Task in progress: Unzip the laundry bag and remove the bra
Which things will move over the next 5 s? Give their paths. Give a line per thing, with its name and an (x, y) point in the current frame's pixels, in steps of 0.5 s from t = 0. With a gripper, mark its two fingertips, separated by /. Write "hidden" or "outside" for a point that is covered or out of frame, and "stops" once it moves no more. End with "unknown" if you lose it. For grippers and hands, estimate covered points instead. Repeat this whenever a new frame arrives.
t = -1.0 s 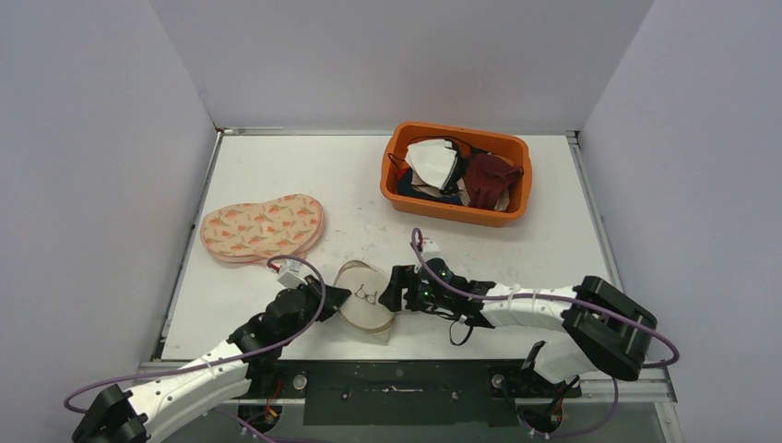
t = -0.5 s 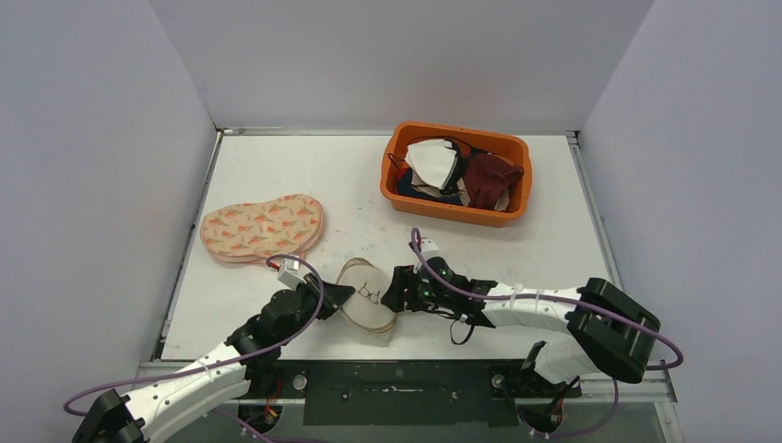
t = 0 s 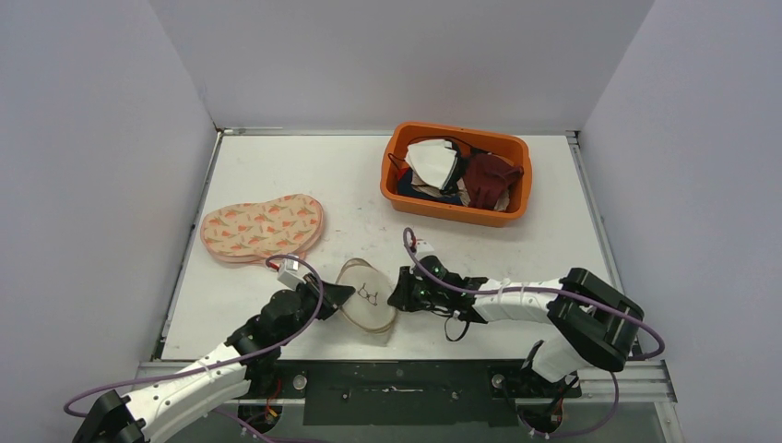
round cream mesh laundry bag: (368, 297) (375, 282) (385, 286) (389, 290) (390, 294) (392, 294) (394, 294) (391, 294) stops
robot's left gripper: (352, 288)/(353, 288) (356, 281)/(357, 280) (363, 284)/(364, 283) (368, 286)/(370, 285) (353, 291)/(368, 286) (346, 284)/(361, 279) (385, 289)/(389, 288) (362, 295)/(365, 294) (364, 293)/(367, 293) (348, 295)/(375, 288) (338, 301)/(368, 295)
robot's right gripper: (389, 301)/(392, 300) (404, 278)/(407, 277) (415, 286)/(419, 285) (420, 290)/(423, 289) (421, 292)/(426, 291) (413, 286)/(432, 280) (405, 291)/(418, 287) (407, 296)/(421, 291) (404, 300)/(413, 297) stops

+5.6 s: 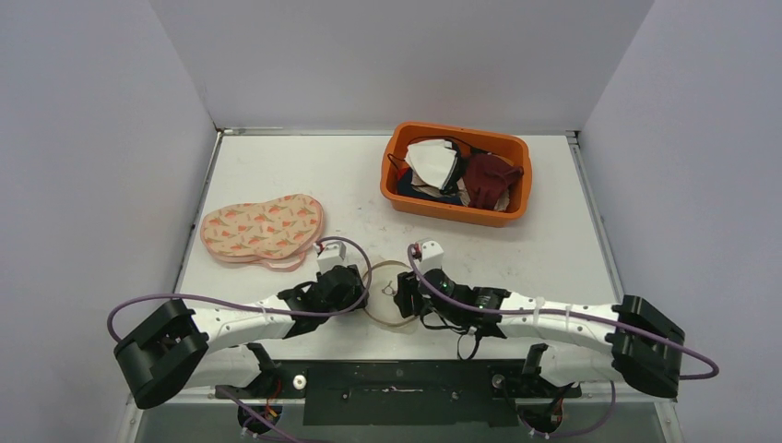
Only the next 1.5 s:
round cream mesh laundry bag: (390, 294) (380, 275) (370, 256) (371, 249)
robot's left gripper: (351, 294)/(366, 292) (343, 286)/(350, 284) (332, 261)/(339, 257) (330, 255)/(346, 245)
robot's right gripper: (396, 298)/(414, 291) (419, 276)/(441, 268) (434, 278)/(457, 272) (441, 277)/(466, 270)

